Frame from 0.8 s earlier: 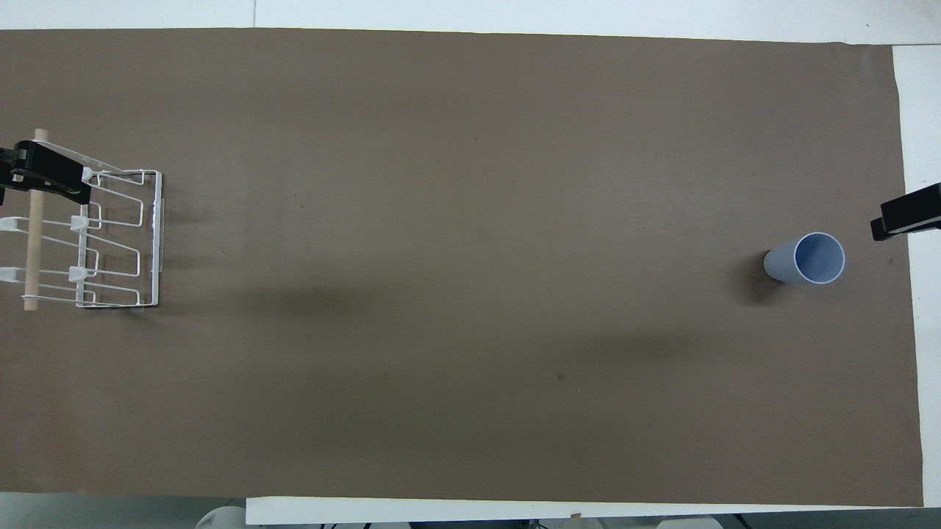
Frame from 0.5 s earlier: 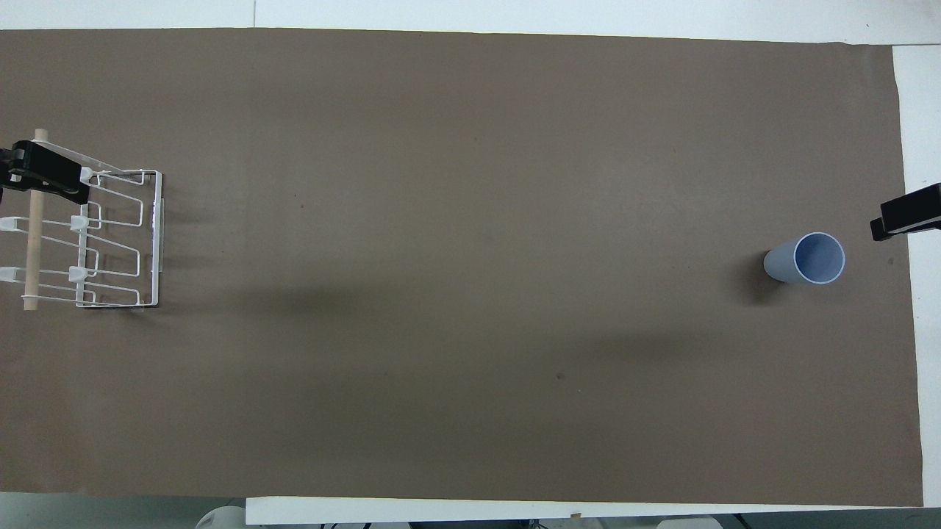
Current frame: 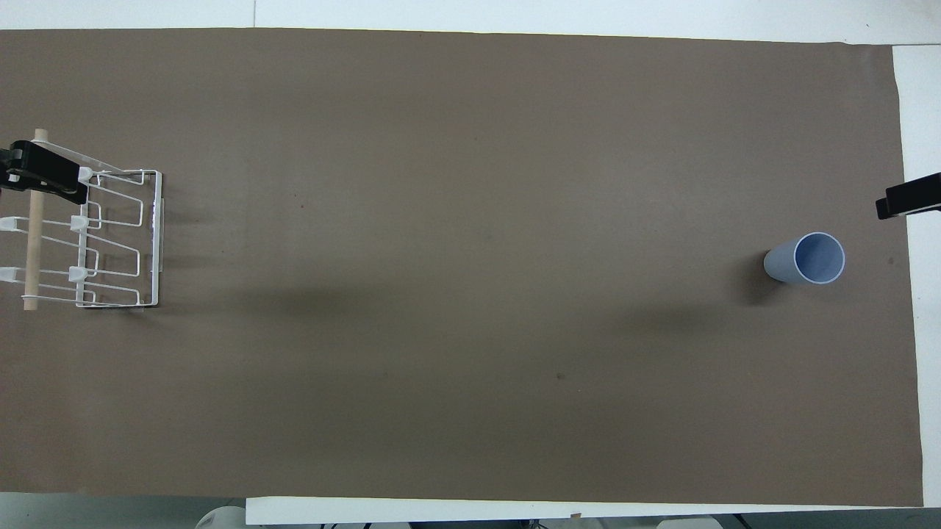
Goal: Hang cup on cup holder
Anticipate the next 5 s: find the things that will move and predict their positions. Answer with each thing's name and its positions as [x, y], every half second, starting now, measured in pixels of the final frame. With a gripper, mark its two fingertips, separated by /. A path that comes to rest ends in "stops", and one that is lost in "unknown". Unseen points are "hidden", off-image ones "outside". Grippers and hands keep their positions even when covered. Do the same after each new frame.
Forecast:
blue plastic cup: [806, 259] [806, 259] [806, 259] [806, 259] [809, 252] [738, 235] [615, 211] [490, 198] [401, 208] [363, 229] [358, 235]
robot's left gripper: [75, 194]/outside [75, 194]/outside [79, 195]/outside [81, 196]/outside [79, 204]/outside [113, 219]/[38, 245] [153, 192]/[107, 260] [173, 167]/[155, 257] [258, 174]/[249, 266] [319, 163]/[315, 247] [344, 182]/[340, 259]
robot's right gripper: outside/[882, 209] [925, 230]/[861, 240] [879, 239]/[824, 247] [840, 249]/[809, 254] [826, 251]/[824, 252] [750, 237]/[748, 237] [615, 223]/[614, 223] [495, 211]/[493, 210] [417, 223]/[415, 221] [373, 251]/[371, 249] [375, 248]/[373, 247]

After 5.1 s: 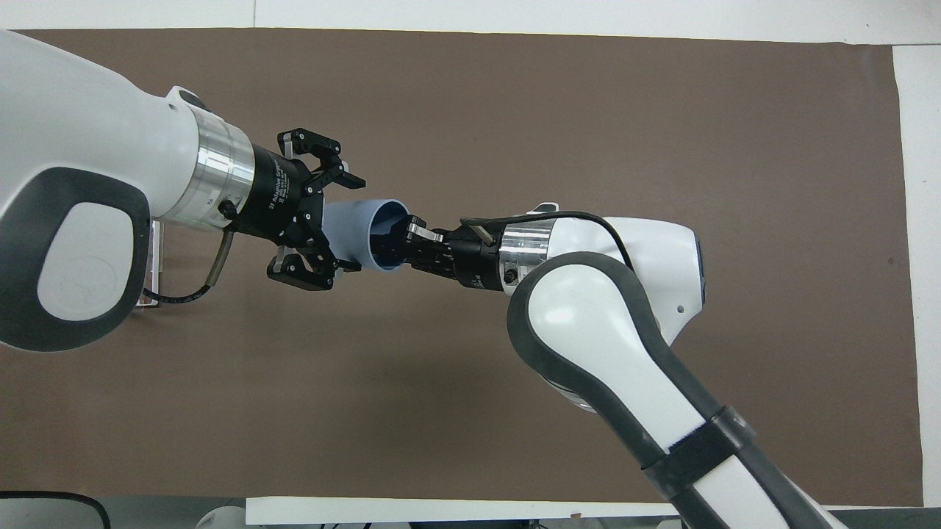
blue plastic cup: [359, 235] [362, 235] [367, 236] [313, 235] hidden [102, 173] [47, 150] [57, 158] [90, 173] [113, 184] [116, 185]
robot's left gripper: [355, 185]/[352, 261] [376, 204]/[372, 266] [380, 208]/[376, 270] [284, 206]/[274, 264] [184, 211]/[166, 262] [98, 152]/[81, 202] [54, 138]/[42, 189] [59, 145]/[50, 193] [73, 142]/[64, 195] [51, 128]/[43, 188] outside
robot's right gripper: [376, 248]/[374, 247] [378, 248]/[376, 247] [406, 242]/[385, 224] [658, 192]/[633, 159] [855, 213]/[788, 207] outside/[869, 240] outside/[869, 249] outside/[868, 232] stops

